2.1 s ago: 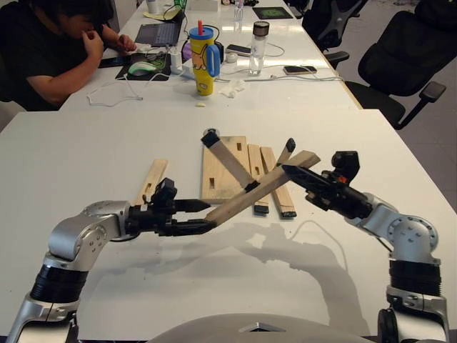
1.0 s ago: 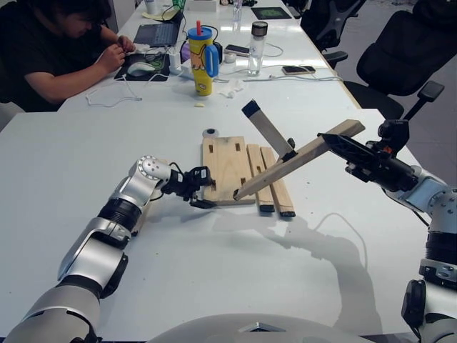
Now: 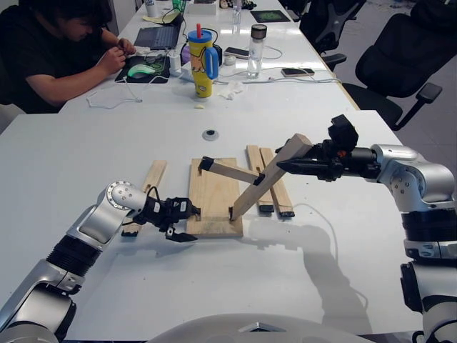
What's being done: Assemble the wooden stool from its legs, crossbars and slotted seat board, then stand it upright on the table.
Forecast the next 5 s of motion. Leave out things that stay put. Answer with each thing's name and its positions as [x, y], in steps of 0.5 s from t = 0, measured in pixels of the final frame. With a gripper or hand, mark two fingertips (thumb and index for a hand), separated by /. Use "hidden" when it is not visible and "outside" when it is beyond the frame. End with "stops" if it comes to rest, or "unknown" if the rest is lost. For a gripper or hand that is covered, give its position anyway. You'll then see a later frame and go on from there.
slotted wooden seat board: [215, 197] [215, 197] [220, 198] [225, 193] [222, 188] [219, 184] [217, 183] [214, 182] stops
wooden leg with crossbar: [263, 176] [256, 179] [250, 187] [256, 180] [257, 173] [253, 167] [249, 165] [245, 164] stops
left gripper: [201, 212]/[198, 239] [201, 212]/[200, 238] [206, 212]/[212, 235] [212, 208]/[224, 230] [212, 204]/[225, 224] [210, 200]/[224, 218] [208, 198]/[223, 216] [204, 198]/[218, 216] stops
right gripper: [276, 151]/[276, 164] [262, 157]/[264, 175] [246, 168]/[245, 191] [268, 158]/[261, 183] [288, 100]/[278, 113] [291, 77]/[282, 80] [298, 144]/[292, 145] [282, 191]/[267, 193] [274, 198]/[256, 201] [271, 193]/[253, 195] [268, 186]/[250, 188]
hand on the left: [120, 54]/[124, 51] [122, 56]/[126, 53] [130, 63]/[134, 60] [131, 62]/[135, 59] [128, 63]/[131, 60] [125, 64]/[129, 61] [123, 64]/[127, 61] [117, 65]/[121, 62] [109, 61]/[113, 59] [99, 56]/[105, 55] [90, 52]/[97, 50]
hand on the right: [127, 52]/[134, 52] [129, 54]/[136, 55] [135, 60]/[142, 60] [136, 59]/[144, 60] [133, 60]/[140, 61] [130, 60]/[137, 61] [128, 61]/[135, 61] [124, 62]/[131, 63] [124, 62]/[131, 63] [126, 62]/[133, 63] [128, 62]/[135, 63]

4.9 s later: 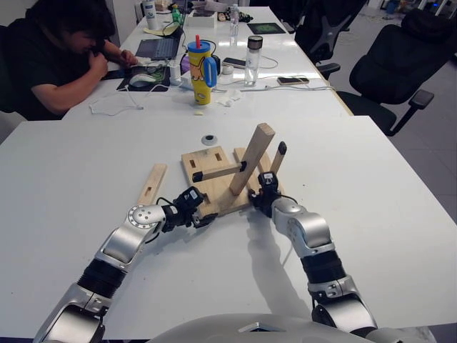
slotted wooden seat board: [215, 181] [205, 178] [198, 178] stops
wooden leg with crossbar: [246, 161] [233, 158] [224, 157] [229, 156] stops
slotted wooden leg: [253, 177] [252, 160] [264, 122] [272, 79] [257, 63] [216, 98] [184, 131] [186, 153] [176, 172] [170, 171] [164, 169]
left gripper: [205, 197]/[218, 214] [196, 193]/[206, 212] [188, 194]/[197, 215] [189, 200]/[195, 223] [179, 187]/[183, 208] [181, 138]/[179, 155] [184, 102]/[176, 116] [184, 116]/[178, 125] [166, 139]/[163, 149] [165, 143]/[164, 155] [164, 146]/[164, 161]
right gripper: [268, 188]/[250, 191] [264, 171]/[249, 173] [277, 138]/[259, 138] [287, 106]/[267, 104] [282, 100]/[263, 100] [264, 137]/[251, 144] [248, 168]/[241, 182] [243, 179]/[237, 197] [236, 184]/[234, 201] [228, 187]/[224, 206] [219, 191]/[214, 211]
hand on the left: [91, 52]/[98, 51] [85, 50]/[92, 48] [86, 45]/[93, 43] [87, 40]/[93, 38] [85, 41]/[92, 39] [89, 43]/[96, 41] [95, 46]/[103, 43] [116, 51]/[119, 49] stops
hand on the right: [128, 62]/[135, 63] [127, 59]/[134, 60] [129, 55]/[136, 55] [131, 50]/[138, 51] [128, 49]/[136, 50] stops

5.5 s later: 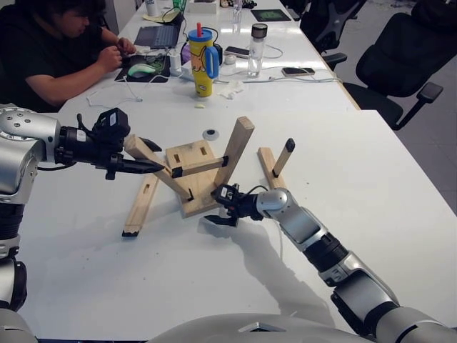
slotted wooden seat board: [200, 177] [204, 179] [208, 179] [214, 177] [214, 177] [212, 175] [209, 175] [206, 176] stops
wooden leg with crossbar: [228, 155] [232, 157] [235, 156] [242, 152] [243, 152] [242, 150] stops
slotted wooden leg: [158, 168] [171, 170] [178, 169] [184, 166] [185, 166] [187, 165] [187, 167] [187, 170] stops
left gripper: [162, 150]/[165, 167] [177, 154]/[180, 170] [186, 155]/[190, 169] [193, 151]/[198, 167] [193, 151]/[199, 167] [195, 149]/[201, 166] [174, 145]/[182, 160] [148, 126]/[159, 138] [138, 0]/[155, 0] [140, 7]/[154, 7] [207, 98]/[211, 101]
right gripper: [211, 194]/[204, 217] [216, 195]/[208, 218] [215, 193]/[207, 213] [206, 175]/[199, 185] [202, 152]/[198, 155] [232, 153]/[229, 156] [231, 171]/[228, 174] [220, 189]/[218, 192] [215, 187]/[213, 190] [214, 186]/[211, 189] [217, 184]/[215, 187]
hand on the left: [116, 53]/[120, 50] [128, 61]/[132, 58] [132, 64]/[136, 61] [133, 64]/[137, 61] [132, 64]/[135, 61] [125, 61]/[129, 58] [121, 56]/[125, 53] [118, 51]/[122, 48] [117, 51]/[121, 48] outside [120, 60]/[123, 57]
hand on the right: [126, 51]/[134, 51] [135, 57]/[142, 58] [139, 59]/[146, 59] [141, 59]/[148, 60] [141, 59]/[148, 61] [137, 60]/[144, 62] [134, 56]/[141, 57] [130, 51]/[138, 52] [129, 51]/[136, 52] outside [130, 59]/[137, 60]

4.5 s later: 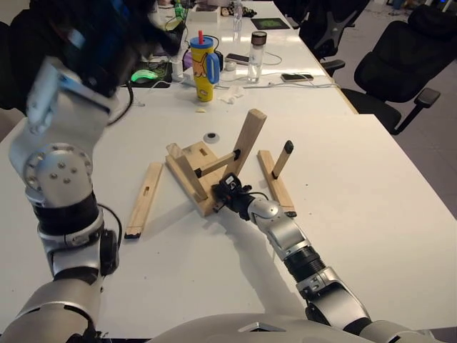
slotted wooden seat board: [206, 178] [206, 178] [206, 176] [204, 175] [200, 177] [193, 168] [221, 186] [220, 189] [223, 196] [226, 188] [228, 186]
wooden leg with crossbar: [239, 149] [239, 150] [242, 147] [240, 149] [227, 158] [186, 165] [176, 170] [175, 170] [175, 163] [198, 127] [210, 123]
slotted wooden leg: [186, 171] [188, 171] [188, 171] [184, 171] [166, 172] [137, 146] [180, 131] [184, 132] [204, 131] [249, 122] [263, 122]
left gripper: [136, 0]/[150, 0] [202, 94]/[207, 96] [260, 156]/[263, 159] [226, 202]/[229, 205] [215, 197]/[218, 200] [186, 199]/[189, 201] [166, 190]/[169, 193] [170, 213]/[172, 215] [187, 197]/[189, 200] [195, 165]/[197, 168] [187, 161]/[192, 164]
right gripper: [214, 186]/[211, 189] [216, 184]/[214, 187] [233, 166]/[231, 169] [270, 112]/[268, 114] [225, 125]/[224, 128] [195, 149]/[194, 153] [192, 161]/[191, 165] [249, 176]/[248, 179] [244, 195]/[242, 198] [230, 196]/[229, 199] [255, 182]/[250, 185]
hand on the left: outside [120, 61]/[123, 58] [119, 50]/[122, 47] stops
hand on the right: outside [130, 60]/[137, 61] [130, 49]/[137, 51] stops

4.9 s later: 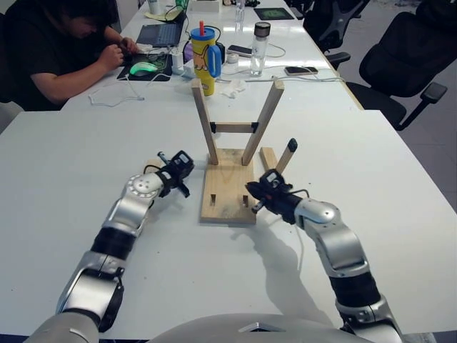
slotted wooden seat board: [228, 186] [228, 186] [228, 186] [228, 186] [228, 186] [228, 186] [228, 186] [228, 186] [228, 186] [235, 180] [236, 179]
wooden leg with crossbar: [281, 178] [281, 178] [281, 178] [286, 169] [306, 89] [273, 110] [252, 140] [238, 161] [180, 143] [175, 141] [197, 157]
left gripper: [189, 164]/[192, 166] [175, 146]/[190, 150] [186, 147]/[205, 154] [178, 136]/[198, 144] [190, 110]/[207, 116] [218, 93]/[226, 97] [217, 114]/[224, 118] [209, 140]/[216, 144] [159, 124]/[164, 132] [157, 124]/[164, 133] [183, 139]/[190, 152]
right gripper: [247, 183]/[245, 186] [303, 177]/[285, 180] [290, 184]/[267, 188] [293, 182]/[278, 183] [304, 122]/[289, 121] [285, 142]/[272, 151] [269, 166]/[262, 179] [256, 183]/[257, 196] [247, 205]/[246, 226] [262, 195]/[259, 215] [252, 183]/[243, 197]
hand on the left: [118, 51]/[121, 48] [117, 51]/[121, 48] [117, 51]/[121, 48] [117, 51]/[121, 48] [118, 50]/[122, 47] [117, 51]/[120, 48] [116, 50]/[119, 47] [115, 49]/[119, 47] [93, 38]/[100, 37] [84, 35]/[92, 33] [84, 36]/[91, 33]

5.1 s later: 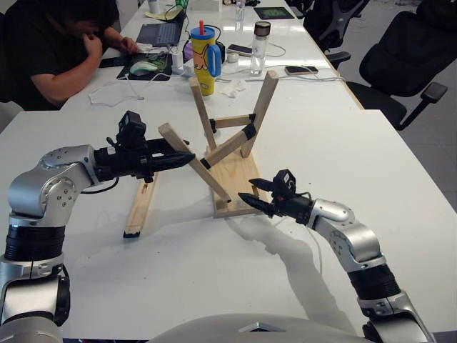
slotted wooden seat board: [236, 179] [236, 178] [235, 177] [234, 176] [229, 178] stops
slotted wooden leg: [259, 114] [260, 114] [260, 114] [261, 114] [260, 118] [262, 122] [265, 121] stops
wooden leg with crossbar: [201, 160] [206, 163] [210, 167] [211, 168] [202, 168] [198, 167] stops
slotted wooden leg: [143, 198] [141, 199] [140, 201] [132, 199] [125, 197] [128, 196] [121, 140] [107, 48] [241, 91] [275, 161] [273, 181]
left gripper: [189, 142]/[196, 156] [186, 154]/[194, 170] [184, 166]/[193, 183] [150, 188]/[171, 200] [111, 198]/[140, 202] [113, 199]/[137, 203] [112, 153]/[131, 156] [102, 71]/[119, 70] [213, 118]/[229, 128] [244, 174]/[258, 190] [244, 188]/[255, 206]
right gripper: [248, 181]/[238, 194] [246, 187]/[236, 200] [243, 193]/[234, 207] [239, 195]/[230, 209] [230, 196]/[219, 210] [229, 199]/[218, 213] [250, 185]/[238, 196] [282, 159]/[267, 164] [290, 137]/[285, 140] [288, 135]/[300, 140] [287, 142]/[297, 147]
hand on the left: [84, 36]/[91, 34] [93, 42]/[99, 39] [103, 48]/[108, 45] [111, 52]/[115, 49] [114, 56]/[118, 53] [118, 57]/[121, 55] outside outside [114, 49]/[117, 46] stops
hand on the right: [129, 50]/[137, 51] [126, 51]/[134, 52] [123, 52]/[131, 53] [124, 54]/[131, 54] [126, 57]/[134, 58] [129, 59]/[137, 60] [131, 56]/[139, 56] [129, 51]/[138, 52] stops

